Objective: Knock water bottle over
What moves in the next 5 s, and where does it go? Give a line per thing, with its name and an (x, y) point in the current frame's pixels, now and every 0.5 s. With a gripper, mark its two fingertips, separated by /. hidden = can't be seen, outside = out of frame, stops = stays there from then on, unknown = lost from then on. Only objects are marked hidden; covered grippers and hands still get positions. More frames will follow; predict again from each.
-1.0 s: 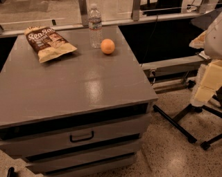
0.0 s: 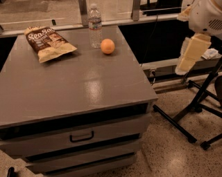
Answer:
clear plastic water bottle: (95, 27) (95, 27) (95, 27) (95, 27) (95, 27) (95, 27) (95, 27) (95, 27) (95, 27) (91, 30) (85, 36)
orange: (108, 46) (108, 46) (108, 46) (108, 46) (108, 46) (108, 46) (108, 46) (108, 46) (108, 46) (109, 46) (113, 45)
robot gripper with yellow fingers: (179, 73)/(178, 18) (161, 58)/(163, 12) (144, 43)/(147, 7) (129, 41)/(138, 7) (114, 39)/(130, 8) (106, 38)/(121, 10) (97, 36)/(112, 12) (90, 35)/(104, 14) (89, 31)/(96, 18) (88, 34)/(91, 21) (85, 41)/(84, 25)

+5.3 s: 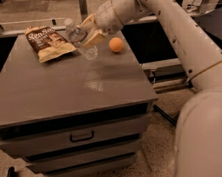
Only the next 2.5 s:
clear plastic water bottle: (81, 40) (79, 58) (77, 64) (75, 74) (76, 78) (79, 79)
orange: (116, 45) (125, 44) (129, 43) (125, 44) stops
robot gripper with yellow fingers: (84, 46)/(79, 27) (81, 64)/(74, 46) (80, 71)/(71, 52) (89, 79)/(66, 42) (97, 83)/(69, 38) (105, 85)/(77, 38)

